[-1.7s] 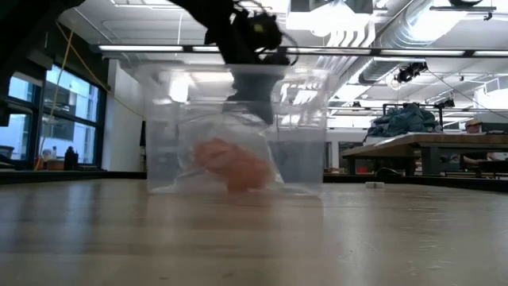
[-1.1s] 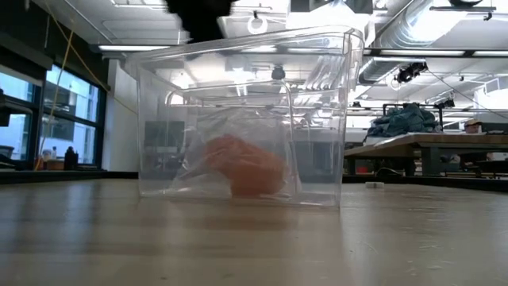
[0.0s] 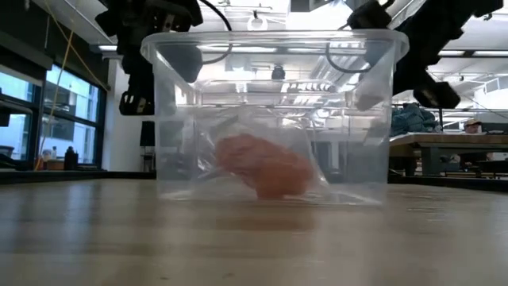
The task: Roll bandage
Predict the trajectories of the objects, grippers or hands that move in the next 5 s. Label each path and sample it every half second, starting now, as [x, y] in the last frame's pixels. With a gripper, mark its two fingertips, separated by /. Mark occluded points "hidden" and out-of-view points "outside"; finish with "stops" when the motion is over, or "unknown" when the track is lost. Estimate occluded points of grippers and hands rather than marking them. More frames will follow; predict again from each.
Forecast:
clear plastic bin: [272, 118] [279, 118] [280, 118] [273, 118] [266, 118] [265, 118] [244, 119] stops
orange bandage in clear bag: [261, 160] [270, 161] [271, 161] [265, 161] [257, 160] [256, 160] [238, 160] stops
robot's left gripper: [173, 113]/[173, 113] [181, 97]/[181, 97] [171, 99]/[171, 99] [156, 107]/[156, 107] [151, 110]/[151, 110] [151, 110]/[151, 110] [151, 110]/[151, 110] [120, 110]/[120, 110] [163, 42]/[163, 42] [169, 32]/[169, 32] [145, 48]/[145, 48]
robot's right gripper: [360, 107]/[360, 107] [381, 114]/[381, 114] [402, 109]/[402, 109] [366, 110]/[366, 110] [357, 113]/[357, 113] [364, 102]/[364, 102] [354, 103]/[354, 103] [375, 115]/[375, 115] [377, 115]/[377, 115] [379, 116]/[379, 116] [380, 117]/[380, 117]

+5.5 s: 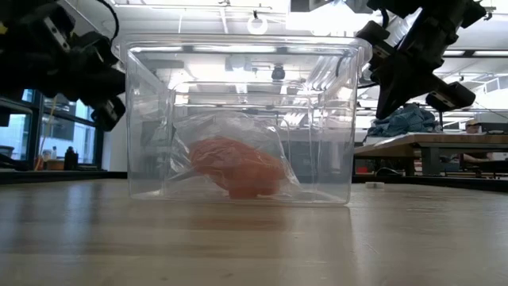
robot's left gripper: [137, 84]/[137, 84] [129, 112]/[129, 112] [123, 106]/[123, 106] [113, 28]/[113, 28] [113, 27]/[113, 27] [114, 30]/[114, 30] stops
robot's right gripper: [380, 117]/[380, 117] [377, 117]/[377, 117] [353, 104]/[353, 104] [342, 94]/[342, 94] [341, 92]/[341, 92] [350, 42]/[350, 42] [399, 28]/[399, 28] [424, 96]/[424, 96] [414, 78]/[414, 78] stops

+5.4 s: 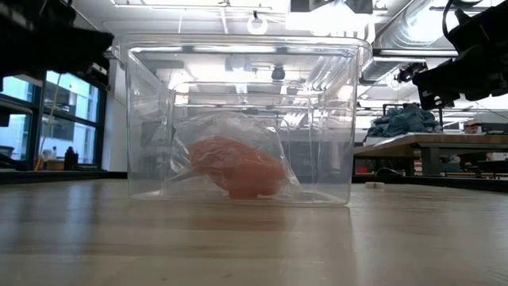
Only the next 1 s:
robot's left gripper: [114, 38]/[114, 38] [123, 62]/[123, 62] [123, 62]/[123, 62]

